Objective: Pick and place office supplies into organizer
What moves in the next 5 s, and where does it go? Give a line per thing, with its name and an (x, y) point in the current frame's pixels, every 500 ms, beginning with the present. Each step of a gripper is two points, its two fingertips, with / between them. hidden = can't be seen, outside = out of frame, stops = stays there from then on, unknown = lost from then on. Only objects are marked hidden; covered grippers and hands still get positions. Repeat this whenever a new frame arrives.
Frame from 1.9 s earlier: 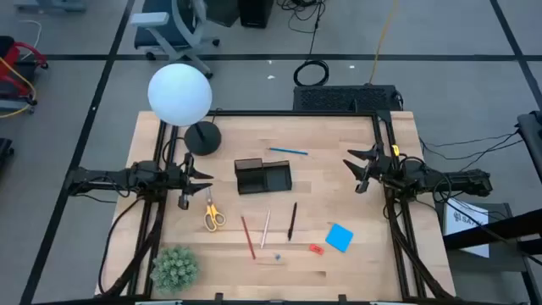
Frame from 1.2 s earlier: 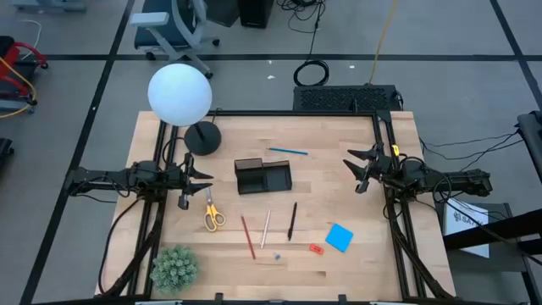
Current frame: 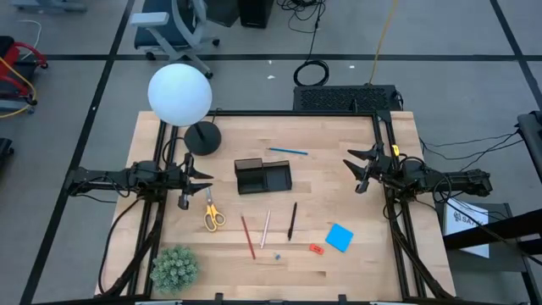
robot's left gripper: (213, 179)/(213, 185) (213, 179)/(213, 185) (213, 179)/(213, 185) (213, 173)/(213, 179) (212, 171)/(211, 174) (211, 170)/(209, 171) (211, 168)/(209, 169) (207, 163)/(204, 163) (197, 152)/(193, 152) (200, 145)/(197, 146) (204, 135)/(201, 138)
robot's right gripper: (341, 162)/(345, 154) (341, 162)/(345, 154) (341, 162)/(345, 154) (342, 161)/(345, 153) (347, 155)/(347, 152) (348, 154)/(347, 151) (349, 154)/(347, 152) (355, 150)/(351, 148) (366, 142)/(361, 139) (358, 141)/(355, 138) (355, 132)/(353, 127)

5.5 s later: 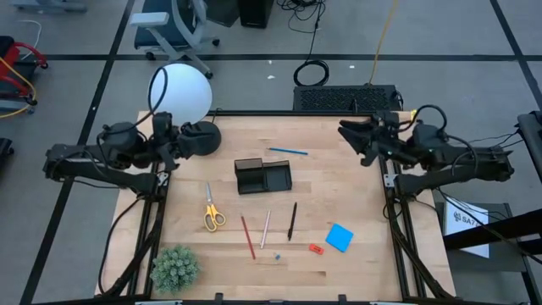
robot's right gripper: (338, 127)/(339, 121) (329, 119)/(333, 112) (315, 114)/(320, 107) (309, 120)/(313, 114) (305, 126)/(309, 119) (304, 135)/(306, 127) (304, 138)/(305, 130) (299, 149)/(299, 142) (298, 154)/(298, 147) stops

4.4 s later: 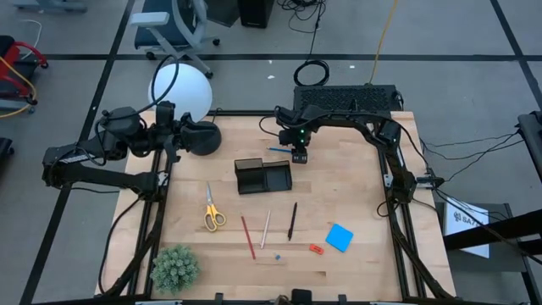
robot's right gripper: (296, 156)/(296, 149) (295, 156)/(296, 149) (300, 158)/(300, 151) (300, 159)/(300, 154) (299, 157)/(300, 156) (301, 151)/(301, 151) (301, 147)/(301, 147) (300, 155)/(301, 150) (301, 156)/(302, 150) (305, 162)/(306, 156) (303, 162)/(304, 157)

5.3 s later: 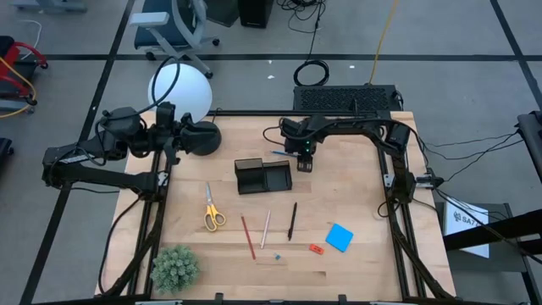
blue pencil: (291, 155) (291, 155) (291, 155) (291, 157) (291, 158) (291, 158) (296, 150) (295, 147) (287, 133) (277, 125) (268, 108)
robot's left gripper: (217, 130)/(216, 134) (218, 131)/(216, 134) (218, 131)/(216, 134) (218, 131)/(216, 134) (218, 131)/(216, 134) (218, 131)/(217, 134) (218, 131)/(217, 134) (218, 131)/(217, 134) (218, 131)/(217, 134) (217, 128)/(217, 132) (216, 118)/(217, 126)
robot's right gripper: (305, 163)/(306, 158) (303, 165)/(304, 159) (304, 164)/(304, 159) (304, 162)/(304, 161) (304, 161)/(304, 161) (305, 159)/(305, 158) (308, 155)/(308, 154) (305, 150)/(305, 149) (298, 137)/(298, 136) (289, 132)/(289, 131) (277, 118)/(277, 118)

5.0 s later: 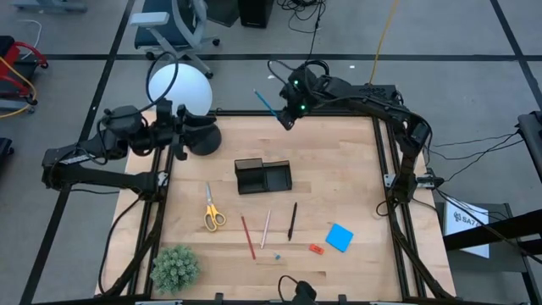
blue pencil: (268, 108) (253, 91) (241, 94) (236, 103) (234, 106) (234, 105) (233, 103) stops
robot's left gripper: (216, 118)/(217, 126) (216, 113)/(217, 123) (216, 107)/(219, 116) (228, 105)/(230, 113) (238, 104)/(239, 112) (242, 100)/(242, 107) (240, 98)/(240, 99) (240, 98)/(240, 98) (237, 96)/(237, 96) stops
robot's right gripper: (277, 118)/(277, 118) (259, 107)/(259, 107) (248, 111)/(248, 111) (242, 119)/(242, 119) (240, 123)/(240, 123) (240, 123)/(240, 123) (240, 123)/(240, 122) (240, 123)/(240, 122) (243, 123)/(240, 120) (255, 118)/(249, 109) (256, 126)/(254, 111)

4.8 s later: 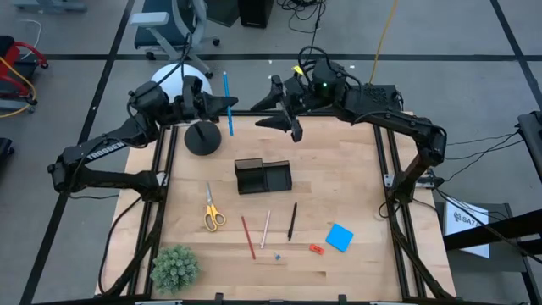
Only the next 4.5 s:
blue pencil: (229, 103) (231, 106) (242, 113) (247, 115) (250, 117) (252, 120) (254, 124) stops
robot's left gripper: (235, 99)/(235, 99) (236, 101)/(236, 101) (249, 107)/(249, 107) (256, 110)/(256, 110) (258, 115)/(258, 115) (264, 122)/(264, 122) (263, 121)/(263, 121) (263, 121)/(263, 121) (264, 120)/(263, 119) (264, 119)/(262, 114)
robot's right gripper: (256, 123)/(251, 110) (255, 128)/(255, 112) (254, 132)/(253, 118) (253, 135)/(251, 123) (249, 138)/(248, 128) (250, 139)/(249, 129) (249, 139)/(249, 133) (250, 139)/(250, 138) (250, 137)/(250, 136) (251, 134)/(251, 133)

